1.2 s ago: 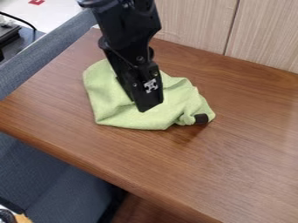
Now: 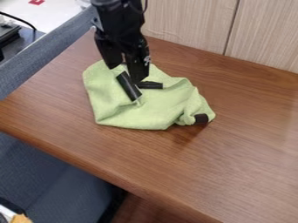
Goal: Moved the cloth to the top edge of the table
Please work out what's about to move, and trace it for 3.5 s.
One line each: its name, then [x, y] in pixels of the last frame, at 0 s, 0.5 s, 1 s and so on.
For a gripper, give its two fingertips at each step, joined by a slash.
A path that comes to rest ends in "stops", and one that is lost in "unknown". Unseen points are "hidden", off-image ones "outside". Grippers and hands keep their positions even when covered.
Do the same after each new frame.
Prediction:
green cloth with black patches: [144, 97] [144, 97] [144, 97] [152, 91] [182, 87] [211, 88] [217, 99] [217, 103]
black robot gripper: [114, 67]/[138, 81] [107, 80]/[132, 95] [106, 96]/[129, 110] [114, 95]/[138, 107] [144, 89]/[167, 102] [172, 88]/[195, 103] [176, 103]/[199, 117] [177, 98]/[201, 113]

